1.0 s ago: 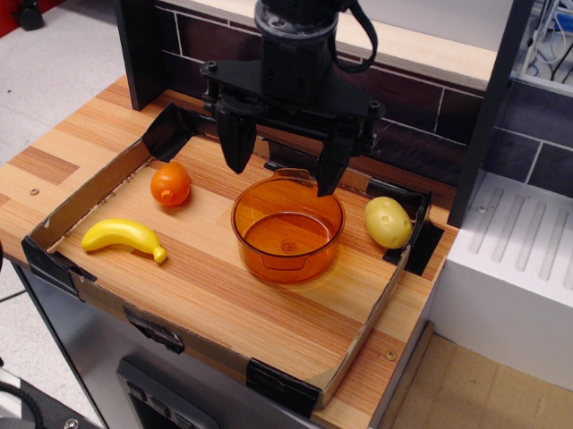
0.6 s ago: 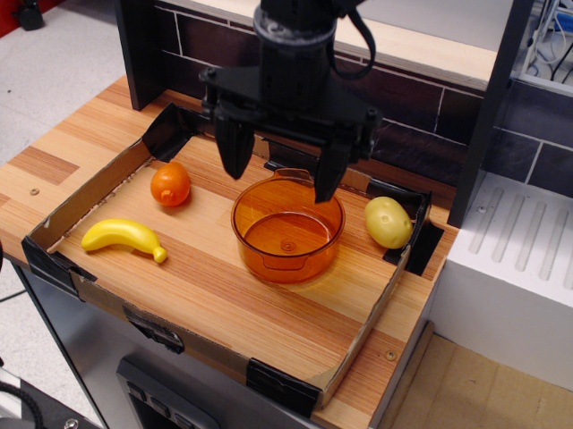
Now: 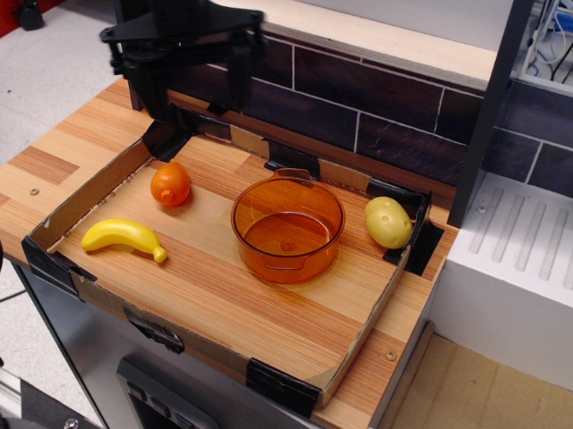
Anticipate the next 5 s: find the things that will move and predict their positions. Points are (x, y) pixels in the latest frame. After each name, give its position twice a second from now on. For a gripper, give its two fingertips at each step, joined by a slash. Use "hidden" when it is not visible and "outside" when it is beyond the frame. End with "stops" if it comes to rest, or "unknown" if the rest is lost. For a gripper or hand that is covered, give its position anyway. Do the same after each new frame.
orange toy carrot: (170, 184) (170, 184) (170, 184) (170, 184) (169, 186) (174, 178) (195, 119) (262, 174) (268, 230) stops
black two-finger gripper: (159, 119)/(240, 110) (121, 147)/(193, 133) (133, 186)/(199, 170) (135, 199)/(198, 183) (145, 200)/(195, 187) (151, 192)/(198, 178) (169, 136)/(219, 119) (236, 192)/(290, 178) (242, 223)/(310, 211) (231, 154)/(306, 138) (221, 86)/(303, 64)

